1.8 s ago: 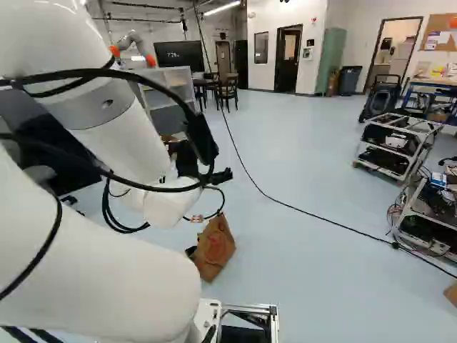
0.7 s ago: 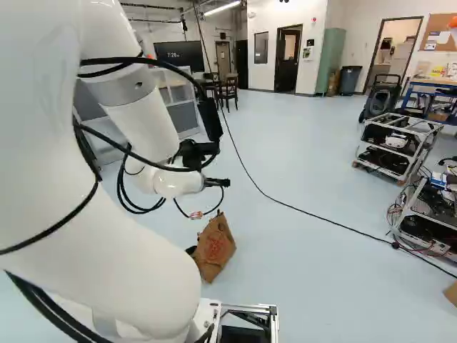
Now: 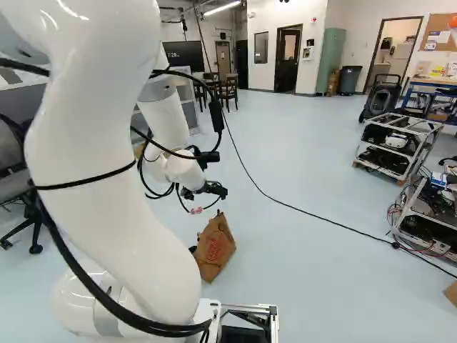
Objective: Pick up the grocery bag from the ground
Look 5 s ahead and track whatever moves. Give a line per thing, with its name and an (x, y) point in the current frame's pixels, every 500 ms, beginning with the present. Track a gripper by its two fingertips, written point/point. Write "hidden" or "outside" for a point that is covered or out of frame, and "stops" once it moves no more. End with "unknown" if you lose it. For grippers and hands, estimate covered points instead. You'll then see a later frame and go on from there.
robot's right gripper: (197, 198)/(224, 198) (195, 209)/(222, 208) (193, 214)/(219, 214) (191, 216)/(216, 218) (190, 217)/(213, 220) (191, 218)/(212, 223) (193, 219)/(214, 224) (195, 222)/(215, 227) (196, 226)/(216, 231) (197, 230)/(216, 235) (198, 234)/(217, 239)

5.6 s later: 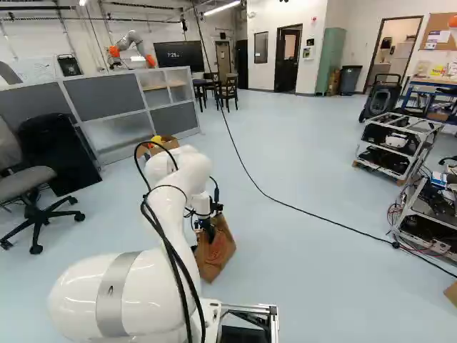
brown paper grocery bag: (214, 248) (212, 245) (211, 242) (210, 238) (210, 235) (210, 233) (210, 232) (211, 230) (211, 228) stops
robot's right gripper: (202, 240)/(214, 243) (208, 242)/(208, 242) (207, 238)/(207, 238) (207, 234)/(207, 234) (206, 230)/(207, 230) (207, 229)/(207, 229) (207, 227)/(208, 227) (207, 225)/(208, 225) (208, 222)/(209, 222) stops

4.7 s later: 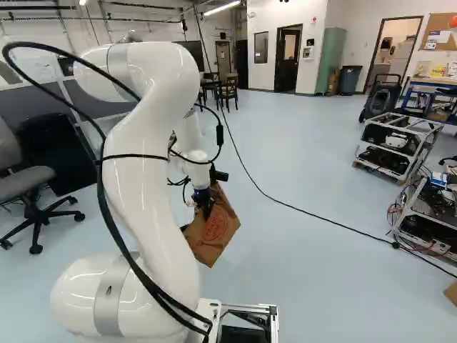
brown paper grocery bag: (212, 226) (212, 225) (213, 223) (214, 220) (216, 218) (219, 214) (221, 212) (222, 211) (225, 208) (228, 203) (228, 195)
robot's right gripper: (208, 220)/(209, 220) (209, 219)/(210, 219) (211, 216)/(211, 216) (213, 213)/(213, 213) (216, 210)/(217, 211) (219, 208)/(220, 208) (221, 206)/(222, 207) (222, 205)/(223, 206) (224, 203)/(225, 204) (227, 198)/(228, 198) (227, 190)/(228, 190)

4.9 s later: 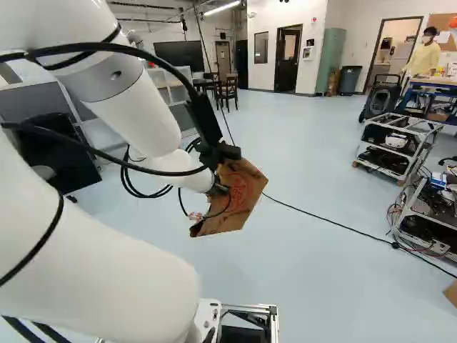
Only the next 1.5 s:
brown paper grocery bag: (228, 197) (226, 187) (221, 180) (215, 174)
robot's right gripper: (227, 192)/(228, 192) (225, 182)/(226, 182) (220, 175)/(221, 175) (216, 170)/(217, 170)

